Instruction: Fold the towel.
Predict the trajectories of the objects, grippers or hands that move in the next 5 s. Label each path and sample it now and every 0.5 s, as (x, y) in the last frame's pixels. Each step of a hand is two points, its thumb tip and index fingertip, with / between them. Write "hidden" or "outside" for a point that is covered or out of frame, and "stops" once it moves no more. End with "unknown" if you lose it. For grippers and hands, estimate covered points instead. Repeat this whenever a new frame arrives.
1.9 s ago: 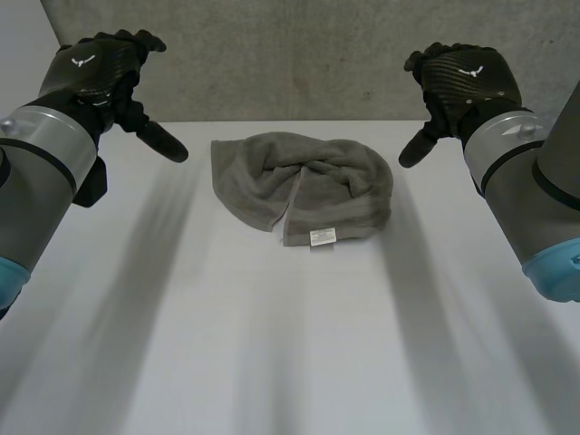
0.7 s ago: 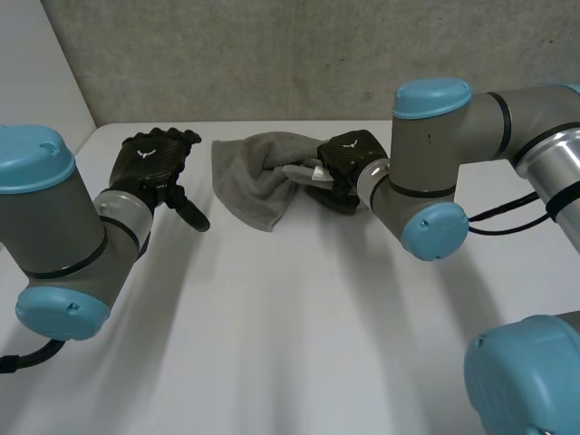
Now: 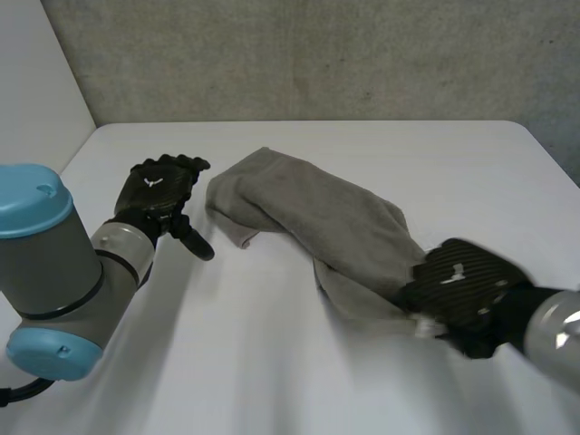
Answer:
grey towel: (323, 227) (348, 263) (348, 263) (348, 262) (349, 255) (349, 245) stops
left robot hand: (210, 256)/(208, 166) (237, 248)/(240, 169) (233, 277)/(245, 196) (232, 278)/(242, 196) (234, 279)/(243, 200) (241, 263)/(247, 201) (246, 251)/(251, 199) (242, 253)/(247, 199) (227, 262)/(235, 208) (212, 271)/(223, 217) (199, 261)/(208, 208)
right robot hand: (421, 319)/(401, 299) (424, 271)/(384, 185) (373, 405)/(319, 322) (370, 416)/(329, 355) (368, 369)/(348, 344) (420, 294)/(405, 268) (450, 250)/(438, 223) (451, 253)/(439, 226) (455, 255)/(444, 228) (460, 257)/(449, 230) (459, 262)/(448, 234)

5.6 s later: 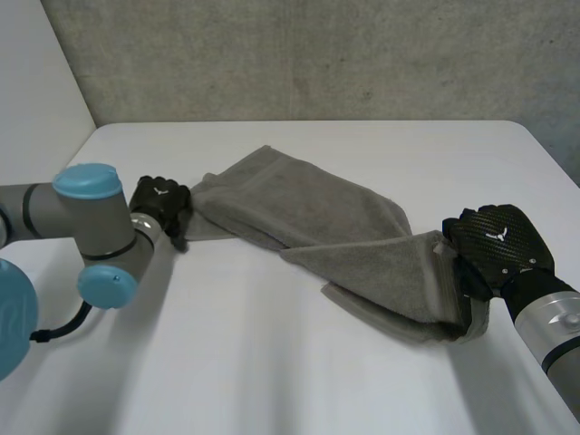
grey towel: (343, 243) (343, 244) (343, 246) (343, 242) (344, 231) (331, 244) (329, 247) (348, 236) (326, 243) (263, 5) (285, 199)
left robot hand: (183, 249)/(189, 198) (173, 250)/(185, 199) (183, 237)/(192, 194) (172, 218)/(178, 198) (147, 203)/(146, 190) (197, 281)/(206, 225) (197, 295)/(212, 244) (187, 220)/(188, 203) (163, 212)/(169, 199) outside (118, 222)/(113, 210)
right robot hand: (458, 267)/(446, 238) (457, 269)/(445, 241) (456, 273)/(443, 245) (467, 254)/(456, 228) (496, 206)/(486, 185) (459, 254)/(446, 229) (451, 270)/(439, 244) (478, 198)/(465, 175) (447, 188)/(431, 168) outside (406, 241)/(386, 223)

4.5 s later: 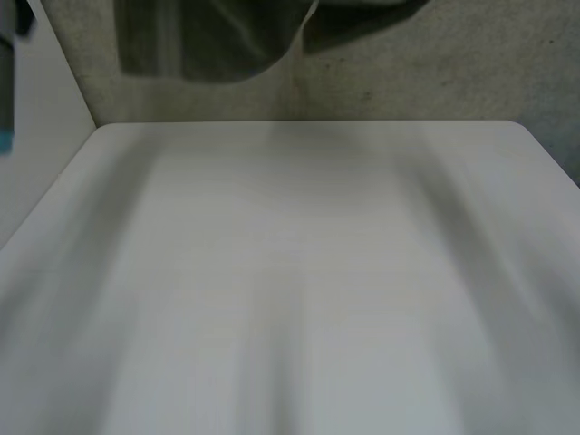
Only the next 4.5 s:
grey towel: (263, 5) (285, 199) (286, 202) (286, 204) (291, 200) (285, 204) (307, 202) (309, 209) (305, 219) (301, 227)
left robot hand: outside (118, 222)/(113, 210) (165, 248)/(172, 186) (157, 240)/(171, 190) (162, 209)/(168, 188) (107, 156)/(107, 135) (111, 129)/(115, 110) (101, 140)/(104, 121) (83, 160)/(82, 138) (68, 175)/(65, 152)
right robot hand: outside (406, 241)/(386, 223) (420, 237)/(401, 216) (416, 243)/(398, 222) (429, 211)/(416, 187) (501, 174)/(490, 152) (484, 117)/(471, 91) (491, 133)/(478, 109) (511, 168)/(499, 148) (527, 197)/(515, 179)

